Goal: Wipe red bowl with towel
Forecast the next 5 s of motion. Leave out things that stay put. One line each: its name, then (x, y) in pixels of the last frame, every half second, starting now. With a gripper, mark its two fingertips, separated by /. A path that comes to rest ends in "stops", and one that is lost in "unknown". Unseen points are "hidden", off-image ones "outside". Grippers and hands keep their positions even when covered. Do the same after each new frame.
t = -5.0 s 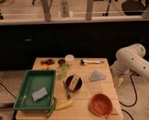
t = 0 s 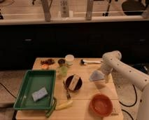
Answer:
robot's right gripper: (106, 83)/(98, 72) (106, 83)/(97, 72) (106, 84)/(97, 73) (105, 84)/(97, 75) (102, 81)/(100, 78) (104, 78)/(103, 78) (106, 80)/(102, 76) (108, 83)/(98, 73) (107, 83)/(96, 72) (105, 83)/(95, 73) (102, 83)/(95, 76)

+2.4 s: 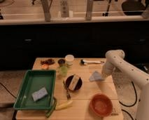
blue-gray towel: (97, 77) (97, 77) (97, 77) (97, 77) (96, 77) (96, 77) (96, 79) (97, 82) (97, 84) (97, 87) (98, 89)
robot's right gripper: (103, 79)/(103, 78) (106, 79)/(103, 77) (108, 82)/(99, 73) (107, 83)/(97, 72) (105, 83)/(95, 73) (103, 83)/(95, 76) (100, 80)/(98, 78) (100, 79)/(99, 79) (102, 79)/(101, 78) (105, 78)/(104, 78) (107, 79)/(106, 78)

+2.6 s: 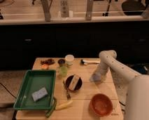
blue-gray towel: (96, 78) (96, 80) (97, 82) (97, 85) (97, 87) (98, 90) (98, 92) (98, 95) (99, 97) (99, 100) (99, 102)
robot's right gripper: (102, 83)/(95, 76) (100, 80)/(98, 79) (100, 79)/(100, 79) (103, 78)/(102, 78) (105, 79)/(105, 78) (108, 80)/(107, 79) (109, 83)/(108, 82) (109, 88)/(108, 87) (107, 92)/(106, 91) (104, 96)/(103, 96) (103, 98)/(102, 98)

